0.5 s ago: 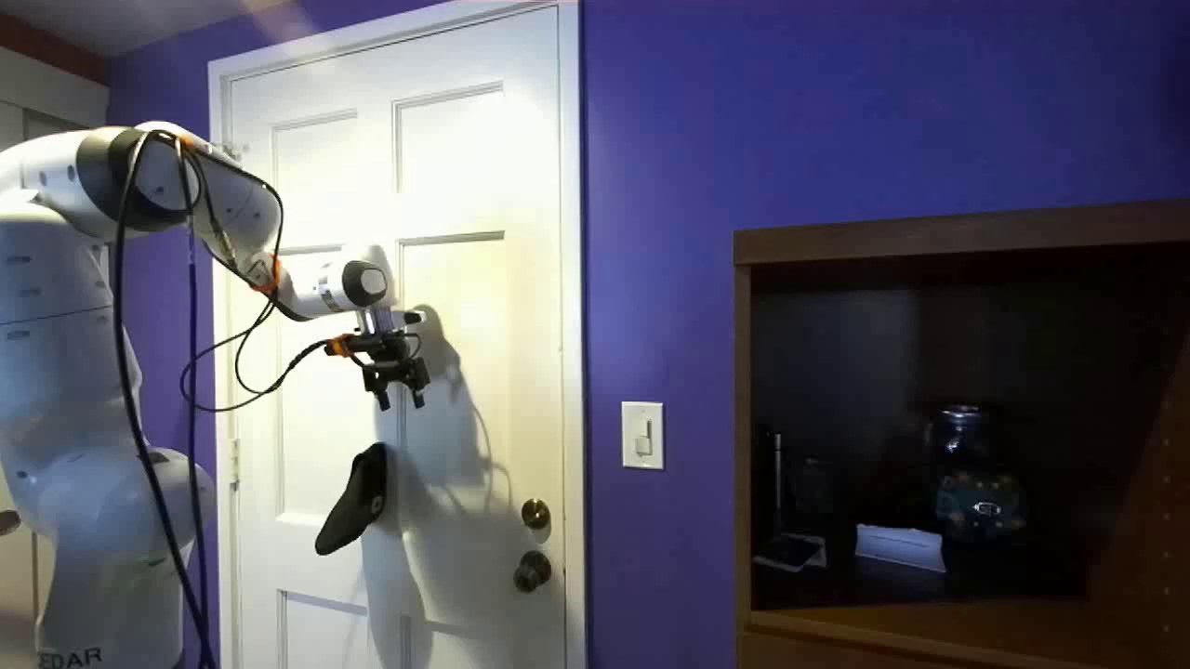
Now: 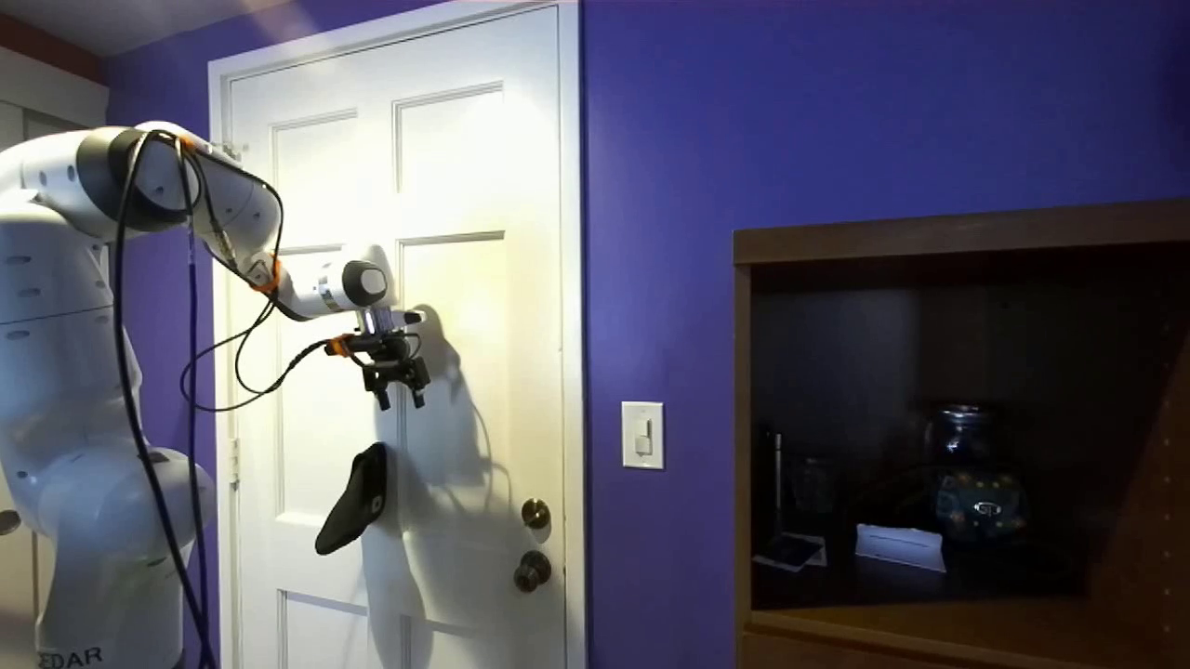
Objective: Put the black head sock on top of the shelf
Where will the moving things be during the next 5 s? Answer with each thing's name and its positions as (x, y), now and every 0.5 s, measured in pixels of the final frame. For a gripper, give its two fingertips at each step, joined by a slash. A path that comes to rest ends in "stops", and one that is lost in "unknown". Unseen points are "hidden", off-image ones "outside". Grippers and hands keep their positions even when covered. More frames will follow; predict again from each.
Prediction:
black beanie: (355, 502) (355, 502) (355, 502) (355, 502) (355, 502) (355, 502) (355, 499) (359, 478) (382, 451) (407, 438) (432, 430)
gripper: (420, 406)/(388, 408) (410, 410)/(378, 410) (389, 442)/(356, 437) (388, 461)/(353, 455) (378, 475)/(343, 466) (368, 479)/(351, 475) (361, 475)/(358, 474) (353, 451)/(351, 450) (379, 422)/(376, 422) (387, 409)/(385, 409) (415, 404)/(413, 404)

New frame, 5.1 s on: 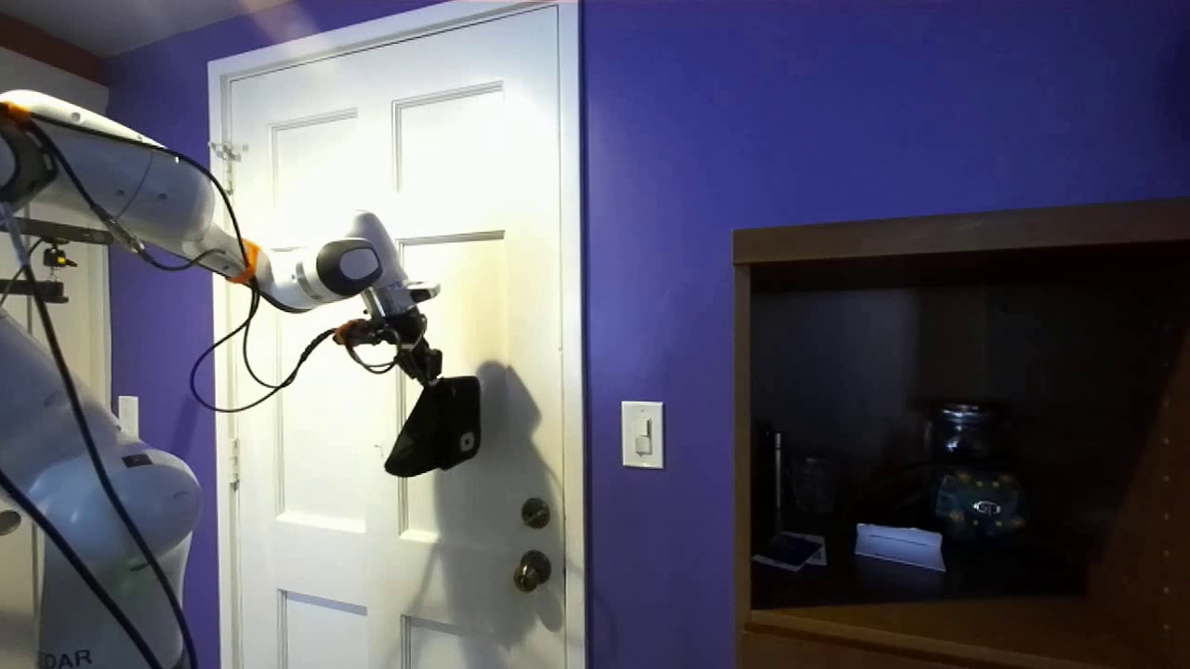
black beanie: (439, 427) (482, 391) (524, 355) (589, 308) (669, 227) (685, 213) (729, 187) (775, 161) (816, 165) (855, 176) (853, 182)
gripper: (439, 395)/(437, 395) (507, 331)/(506, 331) (521, 316)/(520, 316) (574, 270)/(573, 270) (654, 184)/(653, 184) (676, 168)/(676, 167) (735, 118)/(733, 116) (763, 96)/(761, 94) (801, 119)/(797, 115) (853, 133)/(834, 120) (805, 151)/(798, 138)

